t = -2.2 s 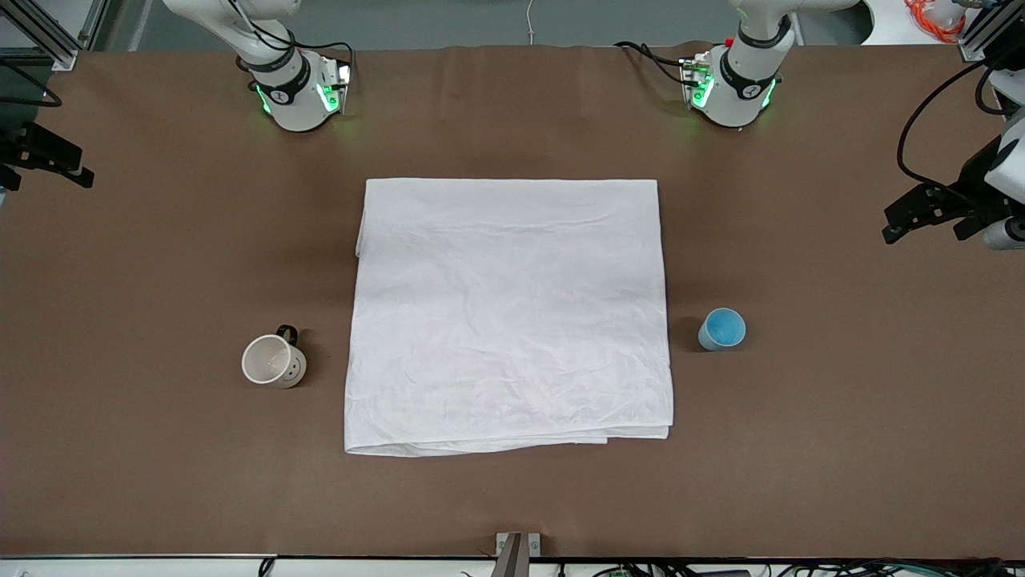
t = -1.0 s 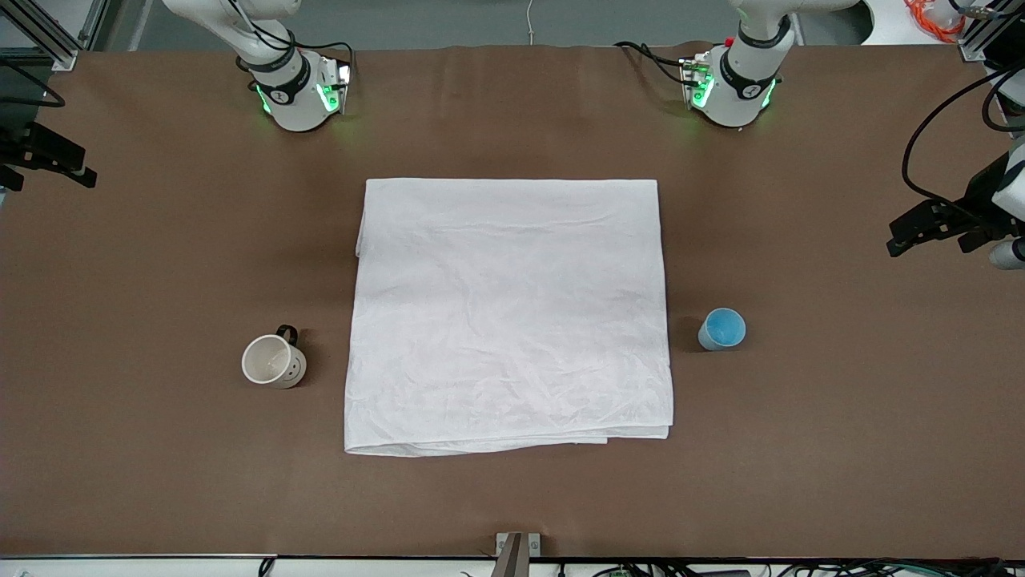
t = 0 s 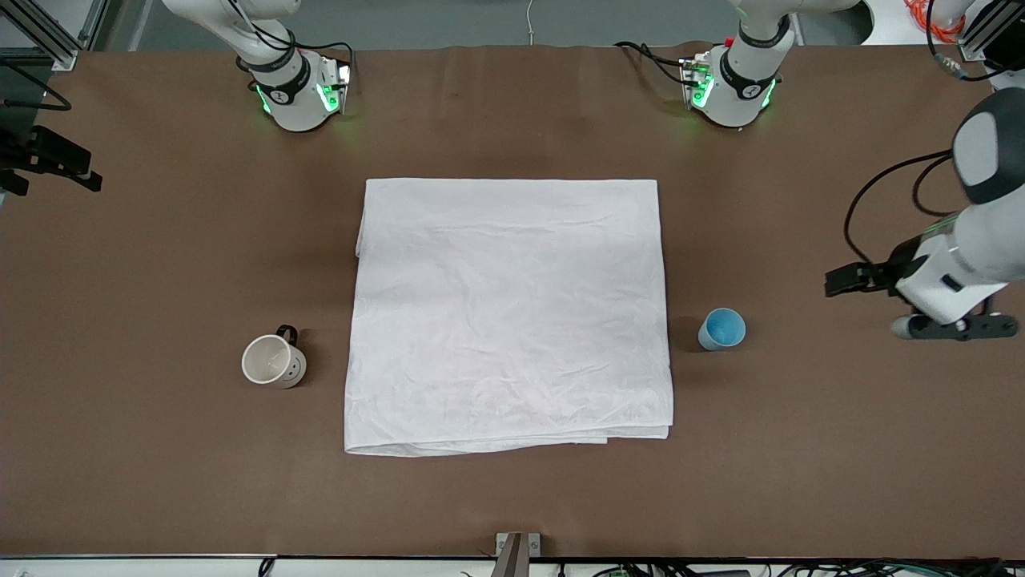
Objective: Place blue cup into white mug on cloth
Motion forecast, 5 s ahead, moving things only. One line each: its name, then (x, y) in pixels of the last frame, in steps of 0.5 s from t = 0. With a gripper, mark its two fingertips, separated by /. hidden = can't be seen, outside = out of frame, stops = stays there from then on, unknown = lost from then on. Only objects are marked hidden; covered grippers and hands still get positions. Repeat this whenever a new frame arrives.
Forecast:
white mug: (274, 359) (274, 359) (274, 359) (274, 359) (274, 359) (274, 359) (274, 359) (275, 360) (275, 362) (275, 364) (295, 359)
robot's left gripper: (830, 292)/(888, 290) (753, 315)/(805, 318) (736, 319)/(786, 322) (709, 323)/(757, 325) (678, 324)/(723, 323) (681, 329)/(726, 328) (683, 327)/(719, 326) (698, 327)/(703, 327) (706, 322)/(708, 322) (664, 324)/(666, 324) (633, 329)/(635, 329)
robot's right gripper: (29, 189)/(97, 185) (36, 191)/(104, 186) (52, 201)/(118, 195) (180, 273)/(234, 265) (241, 312)/(286, 307) (263, 320)/(305, 315) (260, 331)/(303, 326) (254, 332)/(296, 331) (266, 336)/(294, 337) (277, 338)/(285, 338) (280, 328)/(289, 328)

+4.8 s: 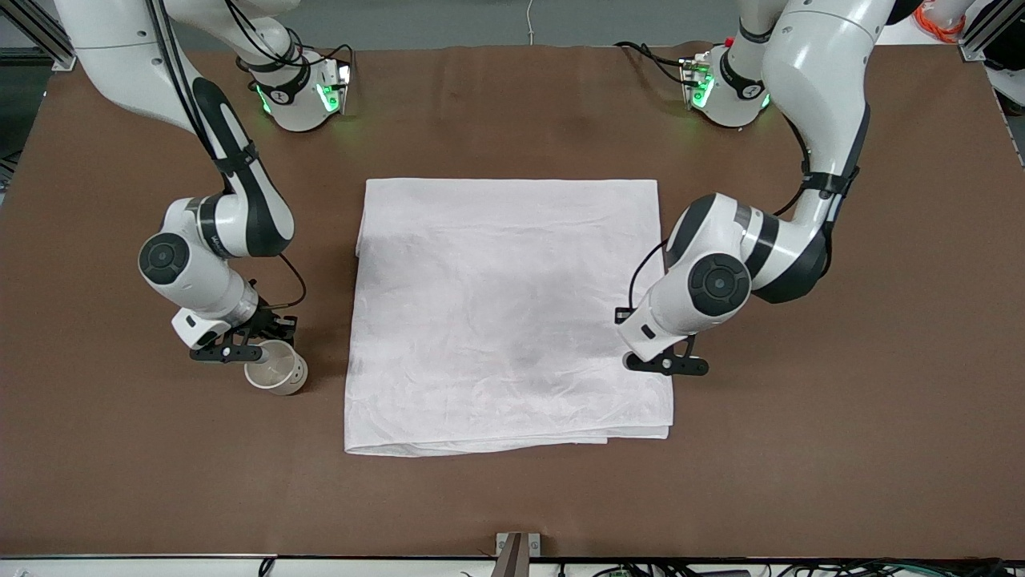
white mug: (275, 365) (317, 353) (462, 309) (507, 297) stops
blue cup: hidden hidden hidden hidden hidden hidden (598, 318) (531, 295) (514, 287) stops
robot's left gripper: (639, 326)/(641, 326) (635, 332)/(637, 332) (639, 338)/(641, 338) (641, 339)/(642, 339) (641, 339)/(643, 340) (641, 343)/(643, 344) (565, 317)/(566, 318) (505, 294)/(507, 295) (495, 282)/(496, 283) stops
robot's right gripper: (276, 339)/(285, 339) (319, 321)/(328, 321) (465, 277)/(474, 277) (505, 269)/(514, 269) (492, 266)/(522, 267) (412, 221)/(465, 225) (103, 220)/(162, 227) (58, 226)/(118, 229) (59, 226)/(121, 228) (63, 226)/(125, 227) (53, 225)/(116, 227)

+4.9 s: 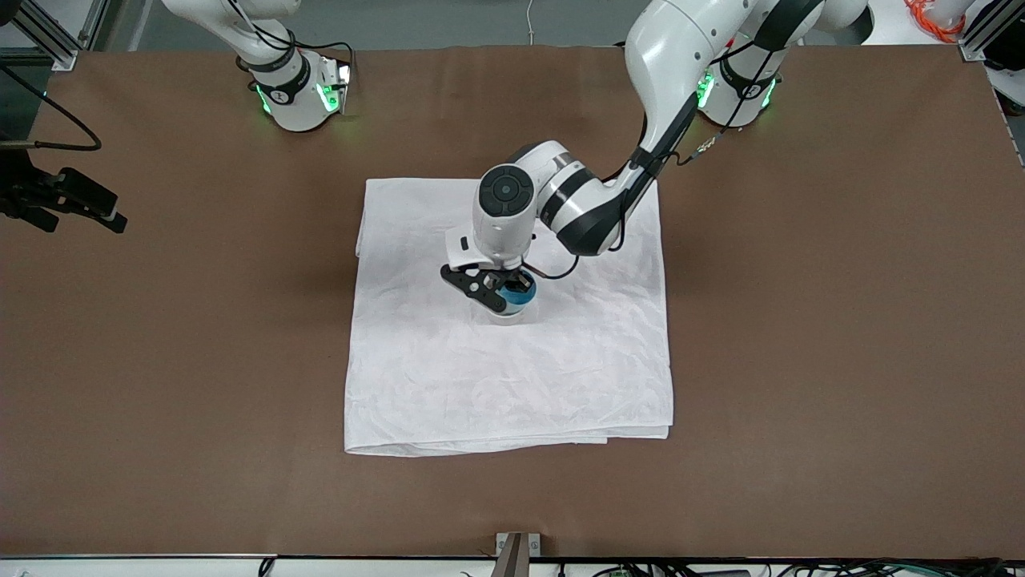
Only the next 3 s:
robot's left gripper: (498, 283)/(500, 285) (492, 283)/(506, 292) (549, 303)/(570, 311) (739, 330)/(795, 332) (915, 309)/(986, 305) (907, 285)/(974, 281) (902, 261)/(968, 256)
robot's right gripper: (57, 226)/(120, 227) (52, 225)/(116, 227) (48, 226)/(114, 227) (37, 226)/(105, 225) (40, 225)/(110, 222) (34, 218)/(103, 216) (35, 216)/(104, 216)

